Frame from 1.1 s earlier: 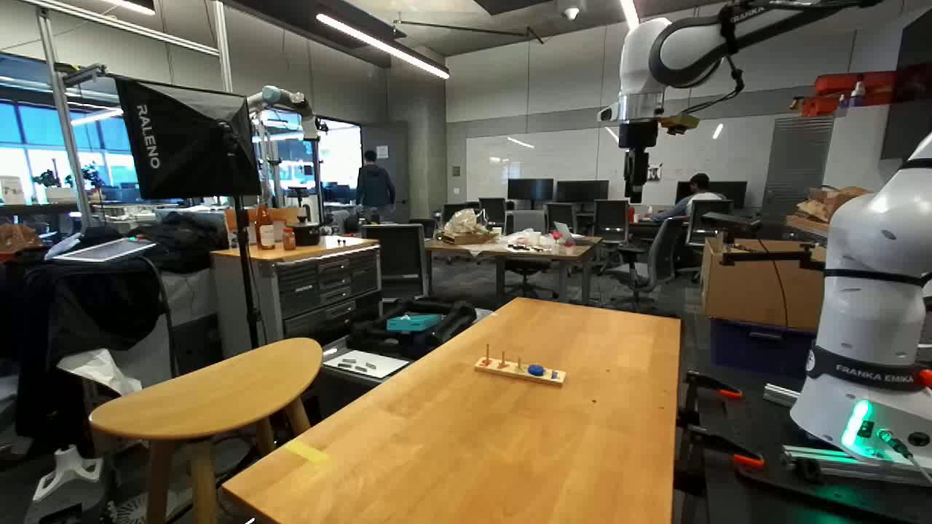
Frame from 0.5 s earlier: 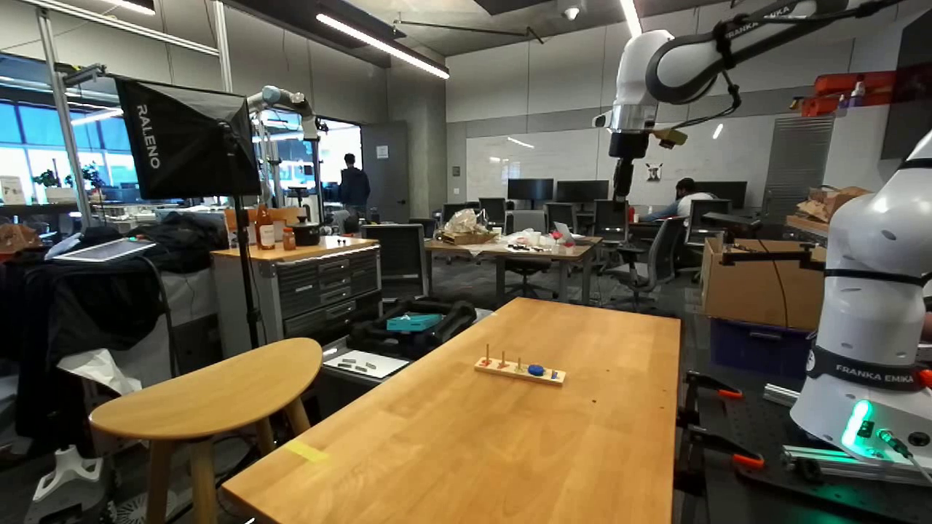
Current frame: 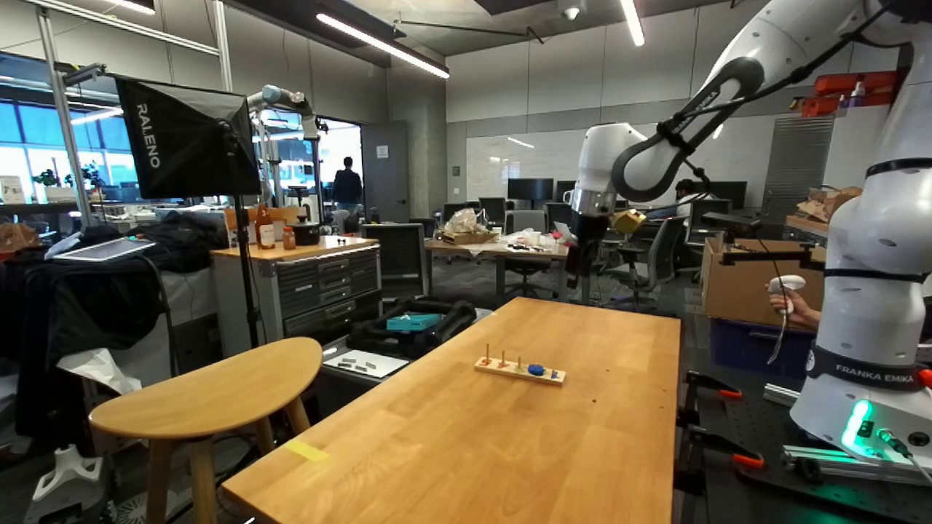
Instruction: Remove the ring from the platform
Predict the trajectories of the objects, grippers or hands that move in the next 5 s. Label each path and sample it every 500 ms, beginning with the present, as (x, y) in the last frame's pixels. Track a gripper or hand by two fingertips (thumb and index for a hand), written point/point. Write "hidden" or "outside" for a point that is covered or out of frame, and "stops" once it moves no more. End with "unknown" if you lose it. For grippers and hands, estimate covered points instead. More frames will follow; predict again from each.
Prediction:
blue ring: (536, 370) (536, 370) (536, 370) (536, 370) (537, 370) (536, 371) (534, 374) (534, 373) (533, 370) (532, 366) (519, 339)
human hand: (785, 287)/(769, 295) (777, 292)/(762, 300) (770, 297)/(755, 305) (763, 302)/(749, 310) (765, 308)/(752, 315) (766, 312)/(754, 317) (767, 307)/(753, 313) (768, 295)/(755, 303) (771, 285)/(757, 293) (774, 274)/(759, 282) (780, 278)/(766, 287)
gripper: (584, 276)/(572, 287) (569, 327)/(552, 341) (550, 347)/(533, 363) (543, 358)/(531, 367) (540, 364)/(538, 365) (545, 361)/(535, 368) (551, 357)/(533, 372) (549, 358)/(531, 373) (545, 366)/(536, 375) (544, 367)/(537, 374) (523, 341)/(516, 348)

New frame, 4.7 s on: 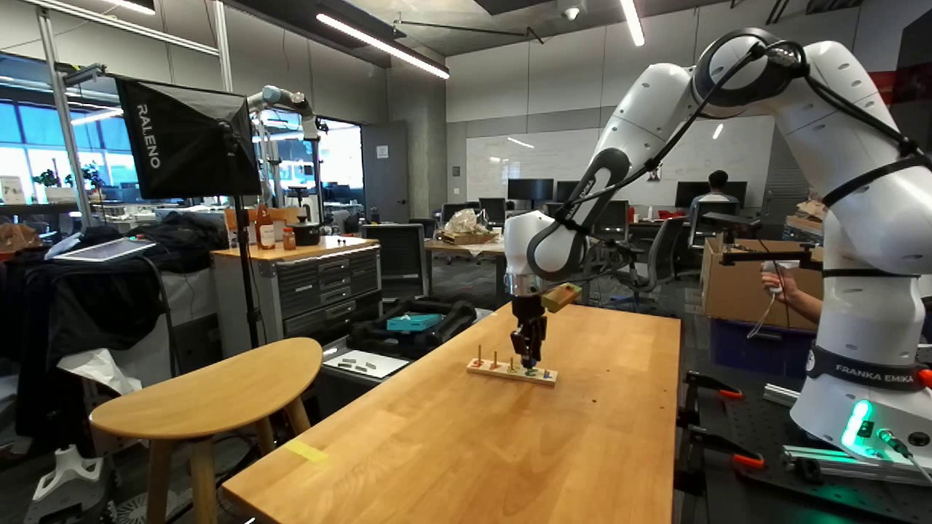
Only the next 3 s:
blue ring: (529, 361) (512, 323) (533, 316) (541, 334) (549, 353) stops
human hand: (776, 269)/(762, 277) (783, 287)/(768, 296) (770, 320)/(756, 329) (787, 293)/(774, 300) (803, 266)/(791, 270) outside outside
gripper: (536, 360)/(529, 367) (519, 322)/(511, 328) (540, 316)/(531, 322) (556, 342)/(548, 349) (554, 340)/(540, 353) (528, 288)/(514, 300) (533, 236)/(521, 244)

